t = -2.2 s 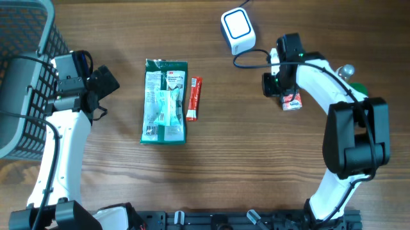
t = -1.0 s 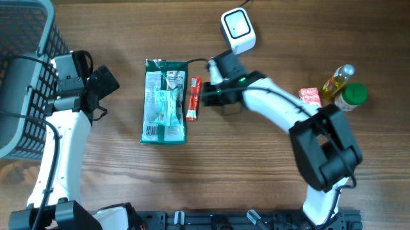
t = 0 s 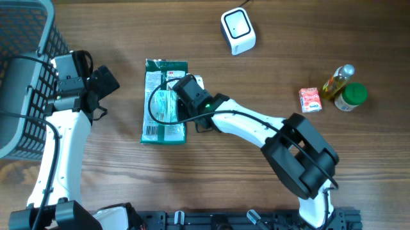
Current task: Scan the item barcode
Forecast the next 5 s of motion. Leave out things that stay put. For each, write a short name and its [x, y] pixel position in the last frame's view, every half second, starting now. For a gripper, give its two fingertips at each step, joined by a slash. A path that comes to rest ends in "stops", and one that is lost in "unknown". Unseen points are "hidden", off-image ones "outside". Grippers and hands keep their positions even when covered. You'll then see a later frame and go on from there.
red stick sachet: hidden hidden [208, 91] [208, 91] [208, 91] [207, 90] [207, 90] [206, 90] [206, 90] [213, 93] [217, 95]
robot's right gripper: [184, 108]/[185, 108] [203, 114]/[203, 114] [233, 104]/[241, 105] [221, 89]/[229, 91] [221, 93]/[229, 96] [219, 95]/[228, 98] [218, 96]/[226, 99] [216, 92]/[224, 94] [212, 97]/[218, 99] [225, 99]/[233, 99] [228, 89]/[240, 91]

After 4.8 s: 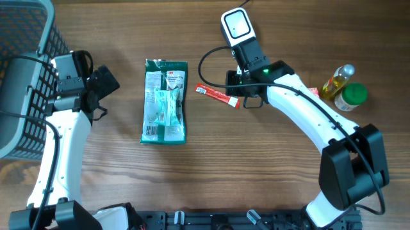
red stick sachet: [217, 95] [217, 95] [217, 95] [216, 95] [221, 93] [219, 90] [220, 74] [232, 42] [245, 9] hidden hidden
robot's right gripper: [227, 86]/[240, 87] [229, 94]/[241, 97] [227, 101]/[237, 103] [226, 100]/[238, 103] [232, 102]/[233, 102] [240, 80]/[242, 80] [235, 85]/[236, 84] [258, 35]/[259, 34] outside outside [247, 3]/[248, 2]

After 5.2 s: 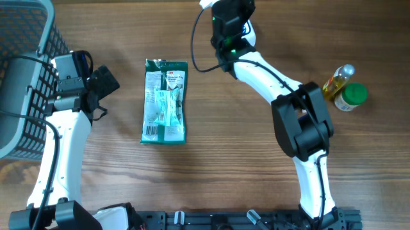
red stick sachet: hidden hidden hidden [252, 15] [242, 20] [240, 27] [238, 32] hidden [258, 89] [258, 89] [264, 95]
robot's right gripper: outside outside [271, 1]/outside [252, 5]/[252, 4] [240, 20]/[240, 19] [237, 38]/[237, 37] [237, 37]/[237, 36] [264, 67]/[265, 66] [269, 92]/[285, 94] [261, 84]/[261, 84] [268, 100]/[270, 100]

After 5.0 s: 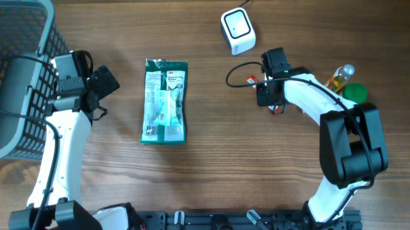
red stick sachet: [264, 95] [277, 116] [281, 117] [288, 115] [288, 115] [288, 115] [288, 115] hidden hidden [288, 115] [288, 115]
robot's left gripper: [77, 95]/[106, 78] [77, 95]/[106, 78] [77, 95]/[106, 78] [77, 95]/[106, 78] [77, 95]/[106, 78] [77, 95]/[106, 78] [122, 92]/[130, 87] [154, 105]/[158, 103] [155, 116]/[155, 116] [142, 97]/[147, 95] [141, 103]/[147, 100]
robot's right gripper: [268, 100]/[270, 100] [280, 110]/[285, 110] [268, 112]/[268, 112] [262, 107]/[264, 106] [171, 99]/[183, 94] [168, 101]/[182, 95] [182, 92]/[192, 89] [181, 99]/[188, 98] [176, 103]/[182, 102] [173, 101]/[184, 101] [166, 108]/[175, 107]

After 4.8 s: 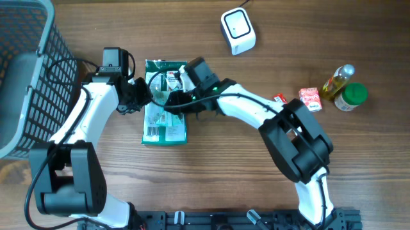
small teal wipes packet: [167, 107] [186, 100] [206, 93] [206, 100] [206, 100] [206, 102] [207, 103] [208, 102] stops
robot's left gripper: [143, 102]/[148, 99] [140, 102]/[147, 98] [140, 101]/[149, 96] [167, 94]/[167, 94] [193, 99]/[193, 99] [202, 104]/[202, 104] [192, 106]/[192, 106] [191, 100]/[191, 100] [197, 107]/[197, 107] [201, 111]/[201, 111] [188, 104]/[189, 104]
robot's right gripper: [165, 108]/[177, 107] [174, 103]/[175, 103] [206, 94]/[210, 95] [212, 88]/[223, 91] [207, 83]/[207, 83] [207, 96]/[207, 96] [209, 97]/[209, 97] [207, 85]/[211, 85] [212, 90]/[216, 90] [214, 93]/[219, 93] [214, 96]/[222, 96]

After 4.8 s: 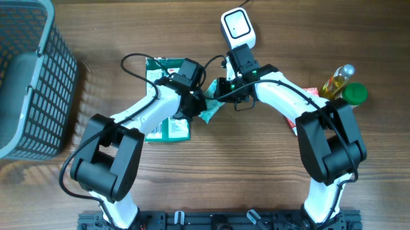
robot's left gripper: [196, 110]/[196, 110] [181, 92]/[181, 92] [186, 93]/[186, 93] [187, 95]/[188, 94] [185, 94]/[185, 94] [195, 99]/[195, 99] [200, 102]/[200, 101] stops
robot's right gripper: [215, 96]/[221, 96] [212, 83]/[222, 83] [217, 82]/[228, 81] [228, 115]/[233, 116] [223, 89]/[231, 89] [237, 84]/[249, 86] [236, 92]/[251, 94] [227, 97]/[238, 100] [221, 104]/[228, 106] [221, 99]/[227, 100] [224, 99]/[226, 99]

